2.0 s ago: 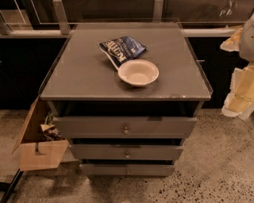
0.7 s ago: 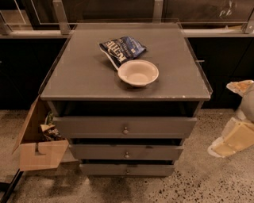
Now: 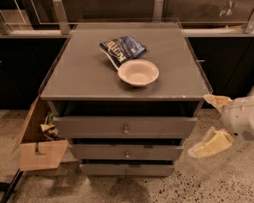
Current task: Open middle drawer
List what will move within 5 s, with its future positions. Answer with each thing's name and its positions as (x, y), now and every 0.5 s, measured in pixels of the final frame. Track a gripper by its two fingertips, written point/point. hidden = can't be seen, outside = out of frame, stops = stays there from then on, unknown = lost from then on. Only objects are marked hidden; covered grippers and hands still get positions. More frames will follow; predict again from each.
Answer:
robot gripper: (205, 97)/(190, 153) (206, 108)/(187, 161) (207, 118)/(184, 170) (206, 130)/(181, 178) (199, 142)/(178, 185) (190, 151)/(176, 186) (183, 158)/(175, 176) (179, 163)/(178, 167) (178, 162)/(177, 165) (177, 160)/(176, 163) (177, 156)/(176, 158)

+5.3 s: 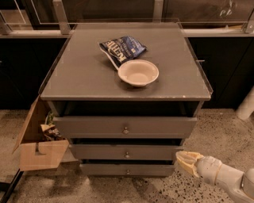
robot gripper: (177, 153)/(176, 155) (176, 149)/(175, 151) (172, 145)/(171, 147) (166, 141)/(165, 143) (164, 139)/(162, 142) (163, 138)/(162, 141) (162, 138)/(161, 140) (161, 137)/(160, 140) (160, 137)/(159, 140) (159, 138)/(158, 140) (158, 138)/(156, 141)

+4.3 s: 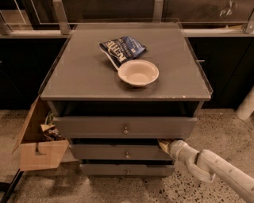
grey wooden drawer with knob: (126, 151) (126, 151) (126, 152) (126, 152) (126, 152) (126, 152) (126, 153) (126, 154) (126, 154) (126, 155) (125, 158)
robot gripper: (159, 138)/(158, 140) (158, 138)/(157, 141) (158, 138)/(157, 141) (159, 138)/(158, 140) (160, 138)/(158, 140) (160, 139)/(159, 142) (160, 141)/(159, 144) (159, 142)/(158, 144) (158, 143)/(157, 145) (159, 144)/(157, 146) (159, 148)/(158, 151)

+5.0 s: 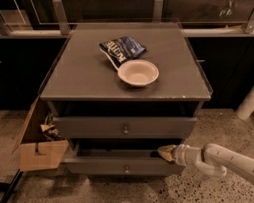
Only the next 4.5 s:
grey wooden drawer with knob: (125, 158) (125, 158) (125, 160) (125, 162) (125, 164) (125, 168) (125, 170) stops
robot gripper: (159, 148)/(158, 151) (156, 149)/(155, 151) (151, 153)/(150, 155) (151, 158)/(151, 160) (152, 160)/(152, 163) (155, 164)/(154, 167) (156, 168)/(155, 170) (154, 168)/(153, 171) (151, 165)/(150, 168) (149, 163)/(148, 166)

